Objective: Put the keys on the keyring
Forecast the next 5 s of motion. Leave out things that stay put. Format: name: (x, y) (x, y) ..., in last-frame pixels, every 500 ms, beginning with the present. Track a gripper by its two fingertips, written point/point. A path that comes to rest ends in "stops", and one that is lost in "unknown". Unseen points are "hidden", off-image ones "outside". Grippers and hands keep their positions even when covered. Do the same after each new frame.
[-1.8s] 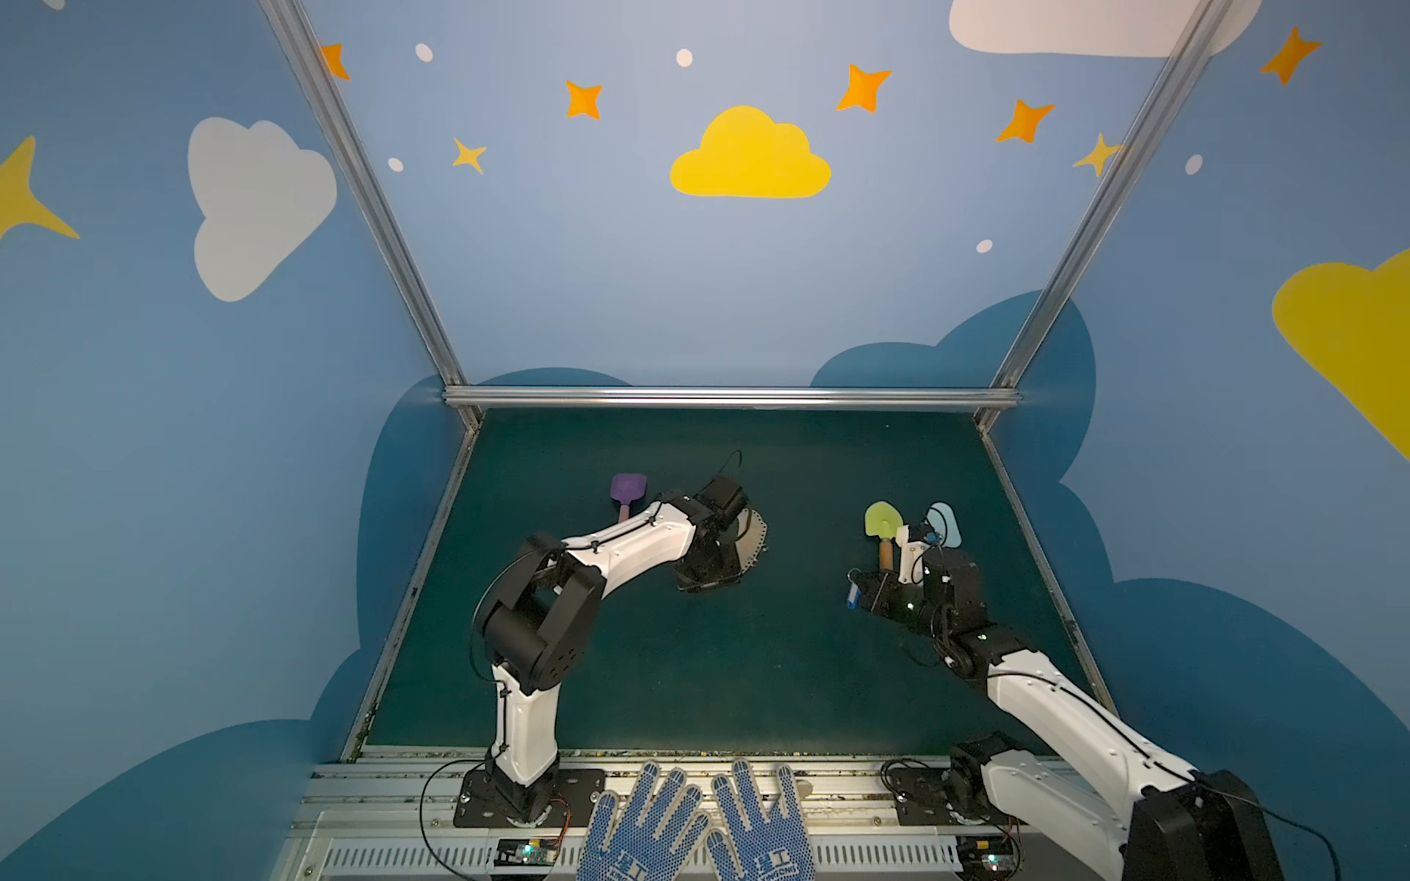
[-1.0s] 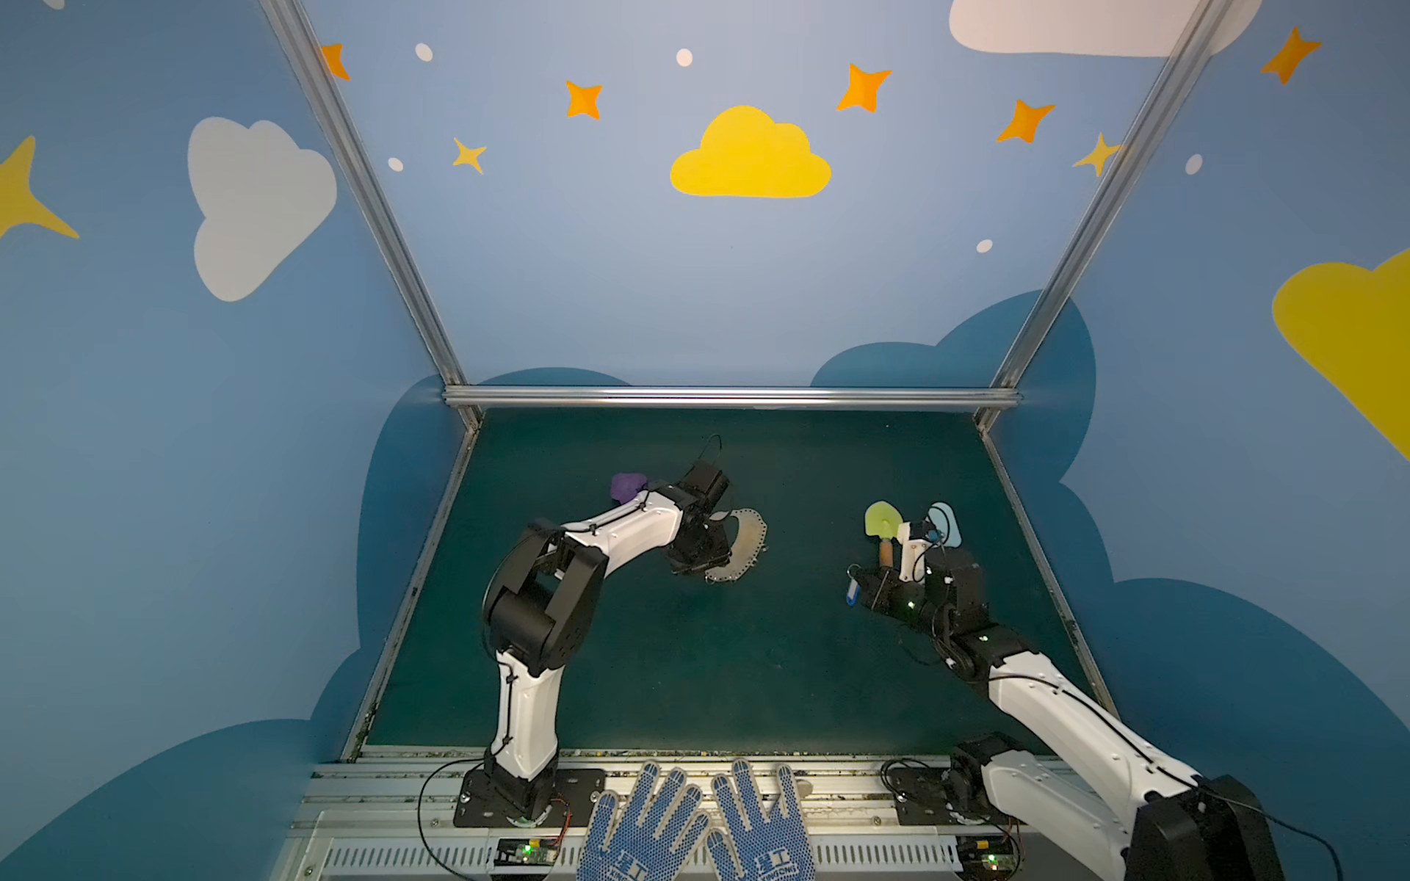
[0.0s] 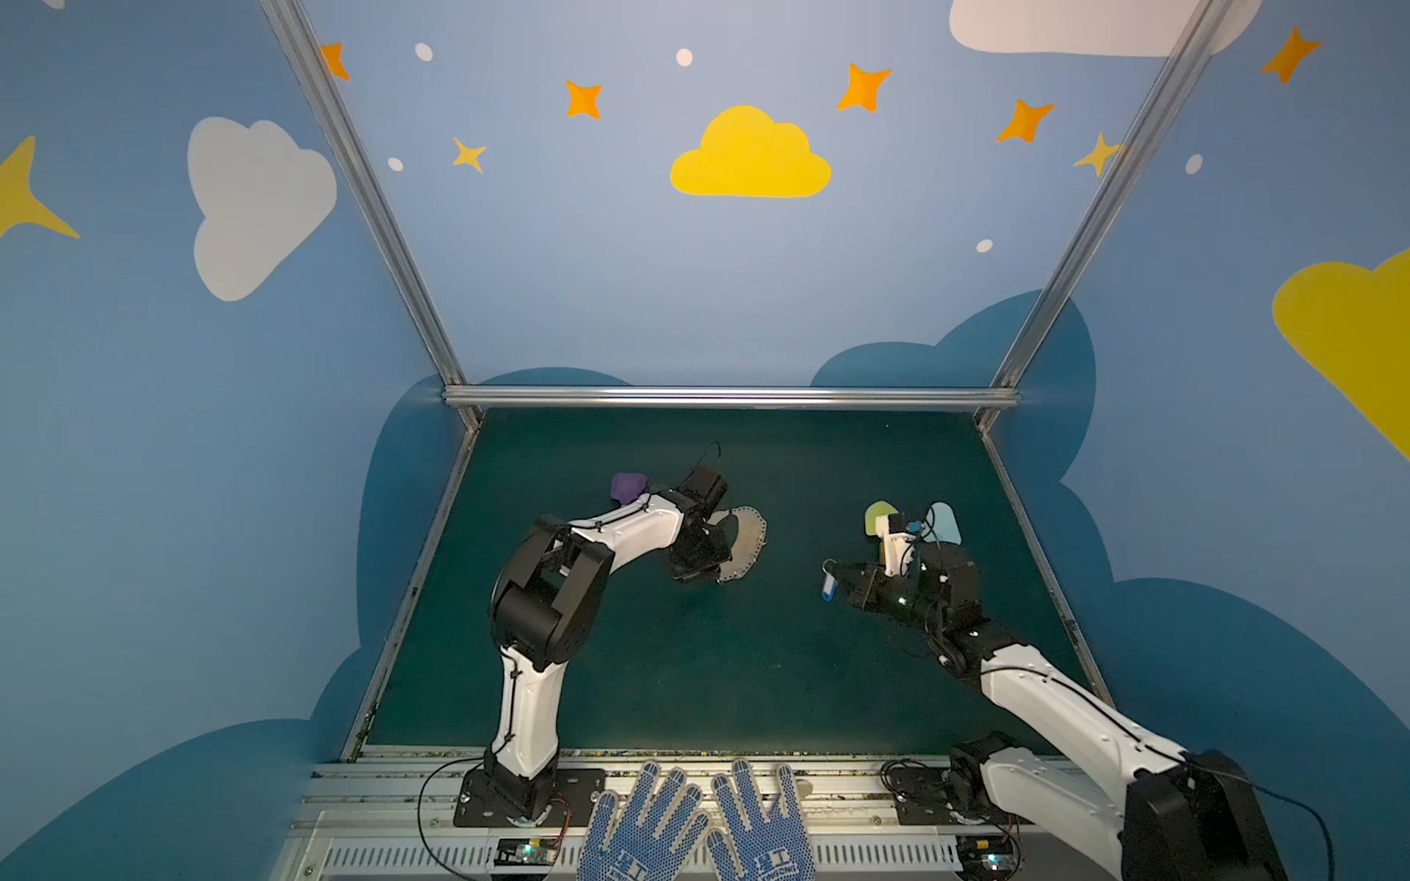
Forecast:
key with blue tag: (828, 581) (792, 602) (760, 598) (750, 591) stops
right gripper: (824, 564)/(826, 570) (786, 585)/(788, 591) (751, 582)/(753, 588) (741, 576)/(743, 582) stops

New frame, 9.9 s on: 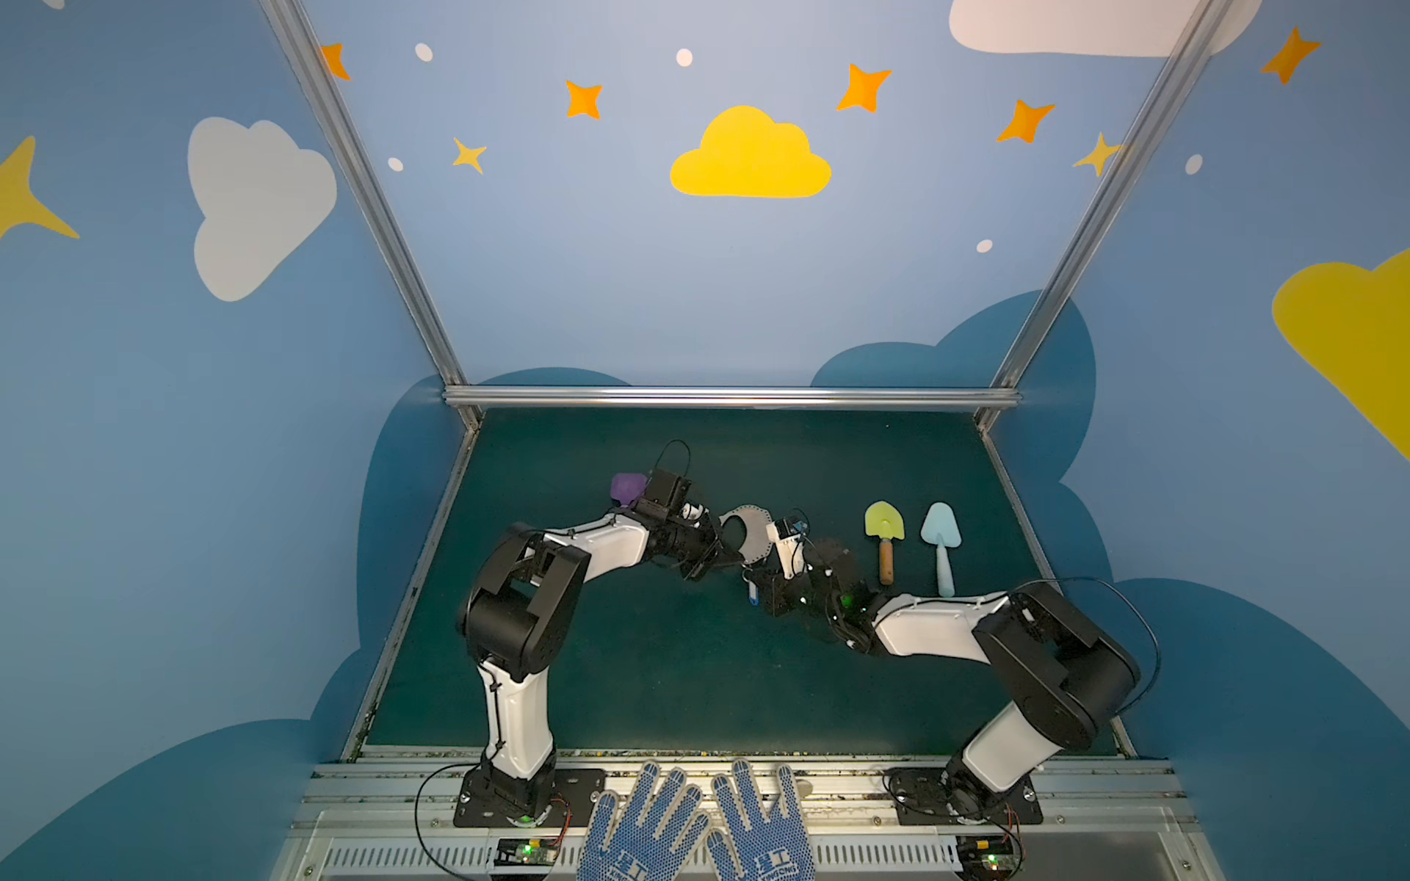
key with blue tag: (751, 586) (756, 575) (757, 578) (752, 590) (750, 587) (751, 583) (767, 578) (767, 585) (762, 587) (775, 573) (805, 544)
left gripper: (743, 555)/(736, 562) (743, 557)/(736, 564) (742, 560)/(735, 567) (739, 563)/(732, 570) (739, 562)/(732, 568) (740, 559)/(733, 565) (740, 564)/(734, 571) (730, 576)/(723, 582) (723, 576)/(716, 584) (724, 562)/(713, 574) (723, 555)/(712, 568)
right gripper: (745, 568)/(747, 575) (754, 559)/(756, 566) (754, 561)/(756, 567) (746, 574)/(748, 581) (746, 572)/(748, 579) (748, 568)/(750, 574) (767, 563)/(769, 570) (765, 568)/(767, 575) (759, 567)/(761, 574) (772, 557)/(774, 563) (802, 531)/(804, 537)

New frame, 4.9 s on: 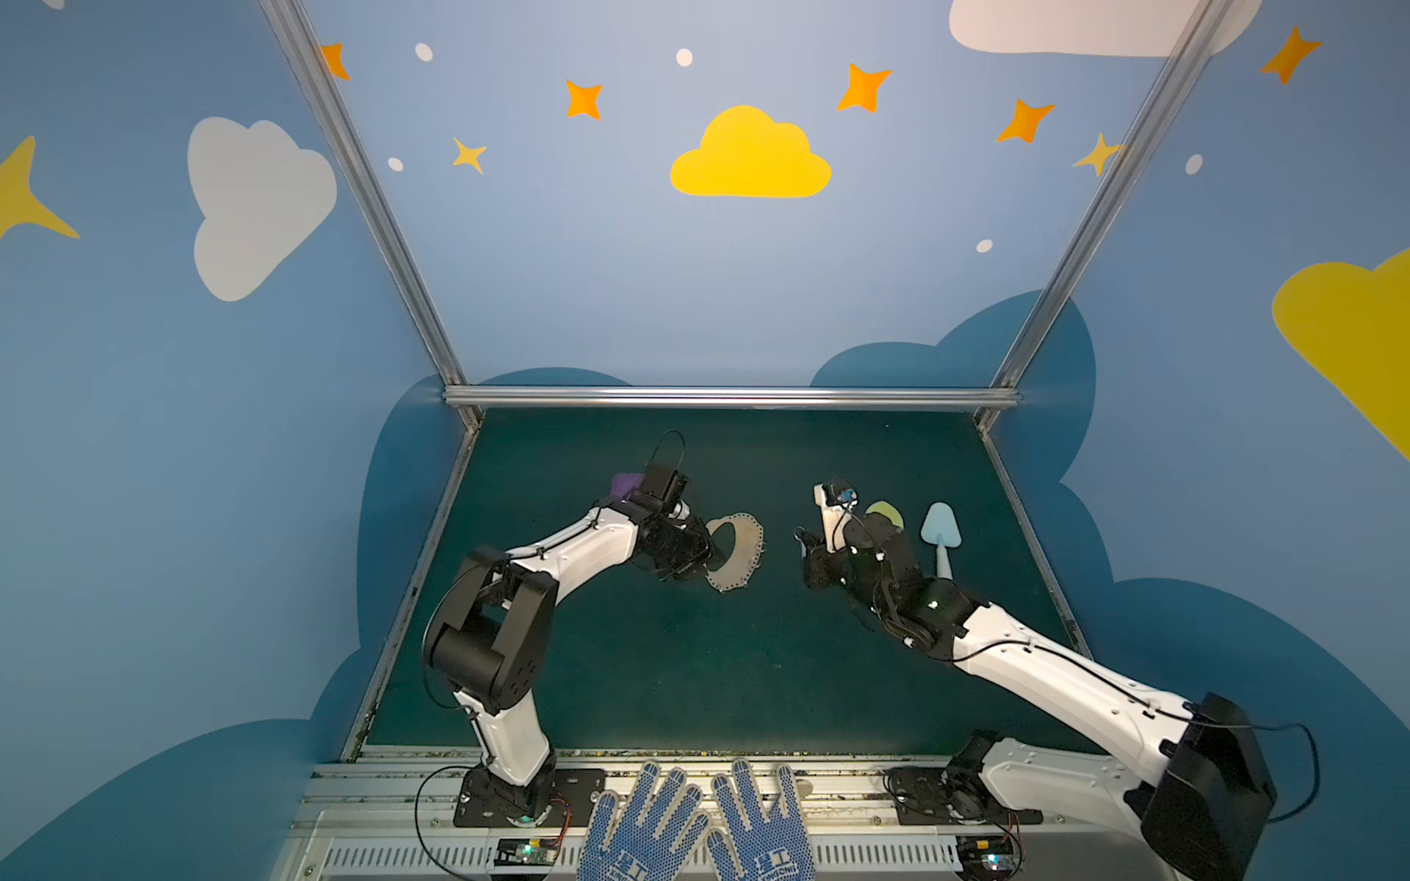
key with blue tag: (800, 544) (815, 544) (817, 546) (816, 548) (805, 560) (792, 578) (783, 585) (776, 595) (769, 603) (766, 603) (746, 602)
right gripper: (797, 531)/(800, 537) (811, 531)/(813, 537) (813, 528)/(815, 535) (811, 528)/(813, 535) (798, 542)/(800, 549) (785, 560)/(788, 567) (777, 567)/(779, 574) (770, 577)/(772, 584) (765, 586)/(767, 592) (762, 586)/(764, 592) (740, 583)/(742, 589)

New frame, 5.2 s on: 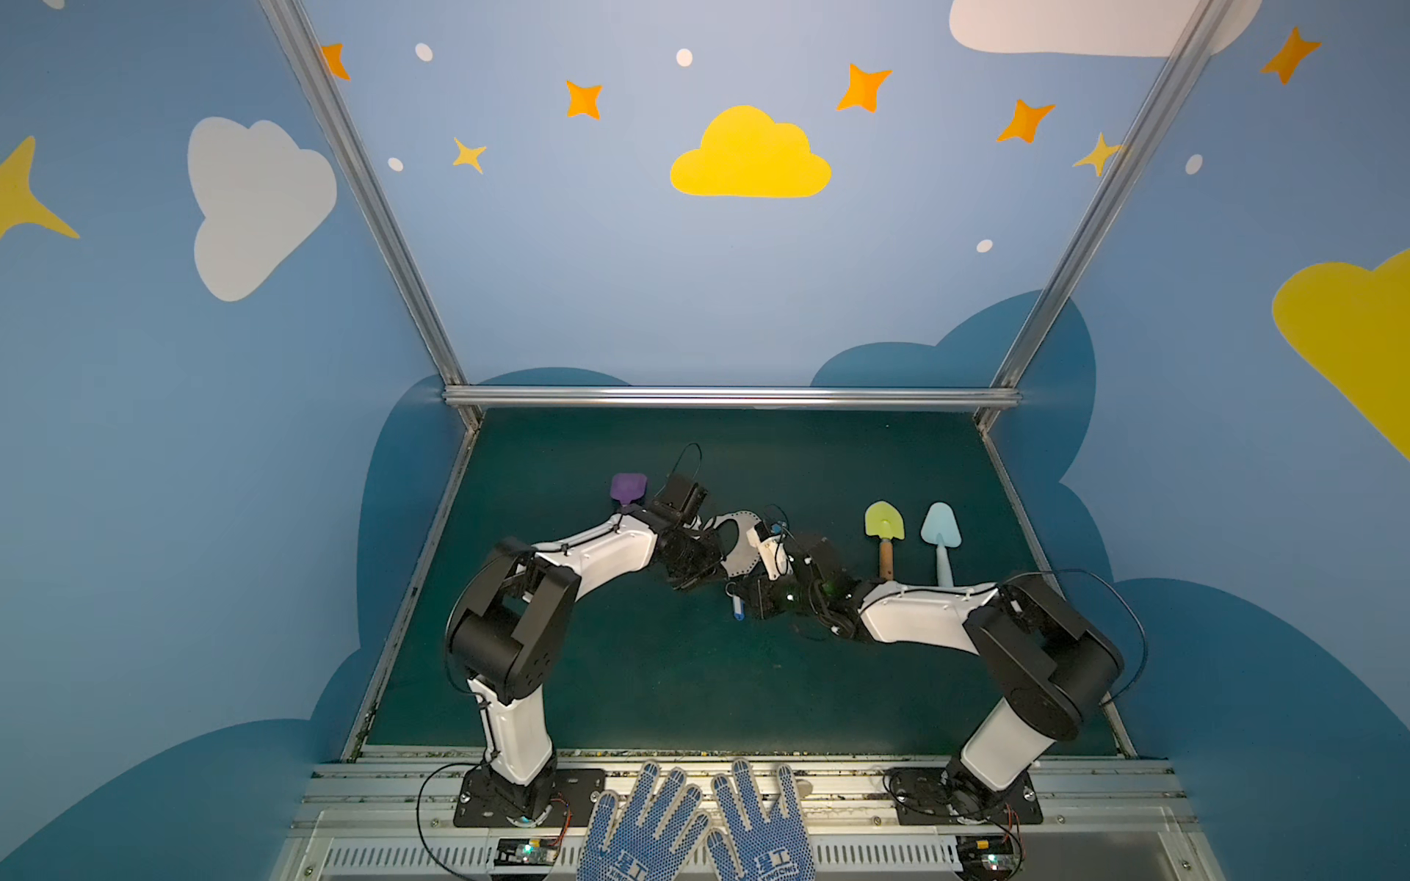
key with blue tag: (736, 601) (738, 599) (743, 588) (738, 597) (738, 590) (742, 592) (749, 587) (762, 575) (770, 565) stops
left gripper: (727, 570)/(720, 577) (729, 568)/(723, 575) (732, 566)/(725, 573) (729, 566)/(723, 573) (729, 568)/(723, 575) (729, 570)/(723, 577) (725, 568)/(714, 579) (734, 555)/(717, 574) (758, 537)/(741, 565) (765, 541)/(750, 563) (765, 547)/(752, 559)
right gripper: (729, 581)/(732, 588) (732, 579)/(734, 586) (738, 570)/(740, 577) (734, 577)/(736, 584) (734, 573)/(736, 579) (737, 573)/(739, 579) (746, 569)/(748, 576) (760, 560)/(762, 566) (767, 550)/(768, 556) stops

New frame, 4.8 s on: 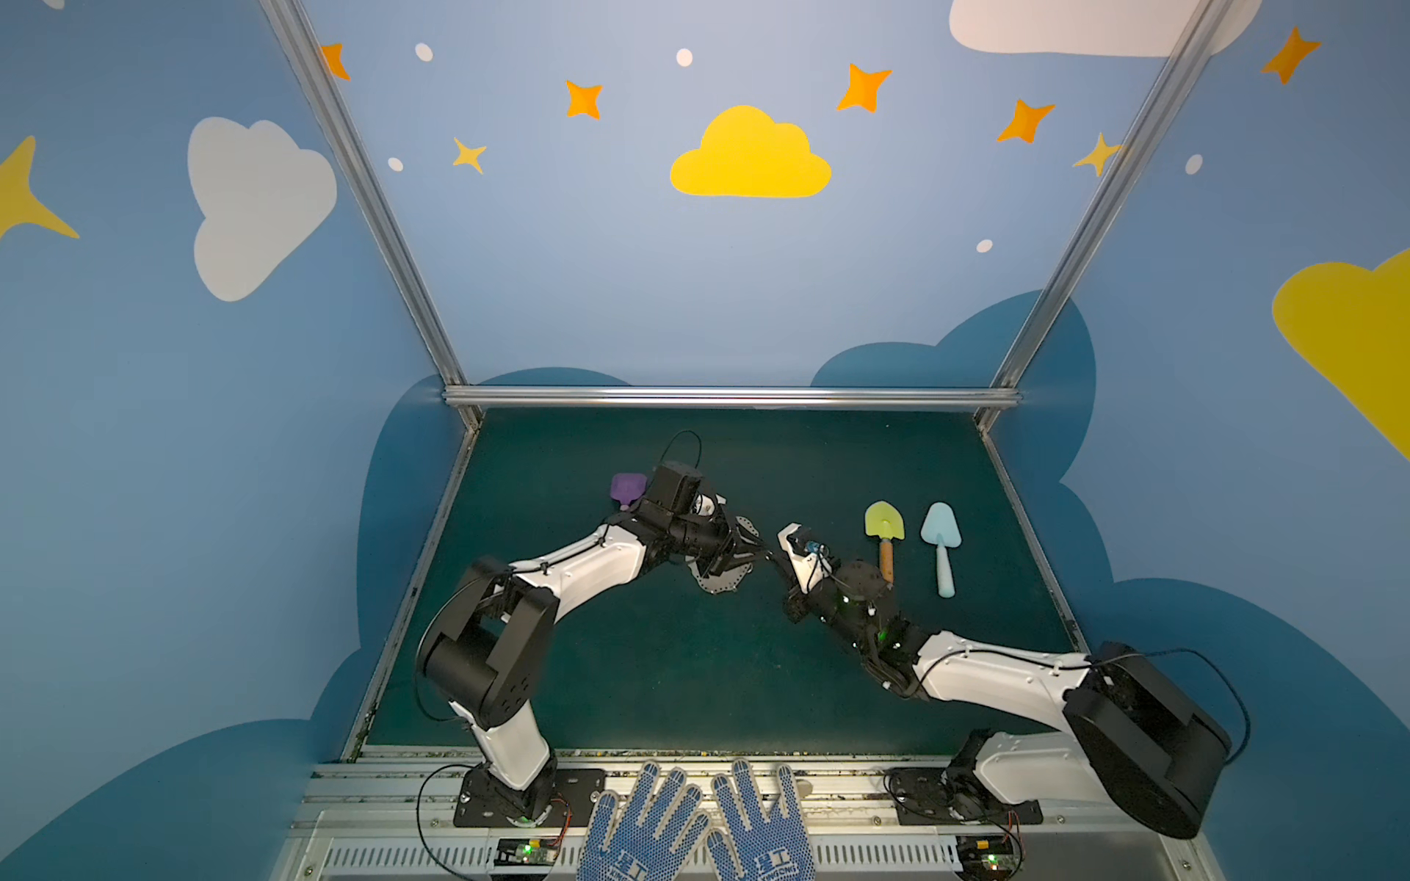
left gripper: (765, 546)/(751, 559) (764, 548)/(753, 559) (750, 547)/(741, 558) (743, 555)/(734, 568) (748, 550)/(739, 565) (748, 548)/(739, 561) (751, 538)/(742, 549) (766, 525)/(758, 535) (777, 523)/(770, 532) (775, 522)/(769, 530) (742, 535)/(734, 545)

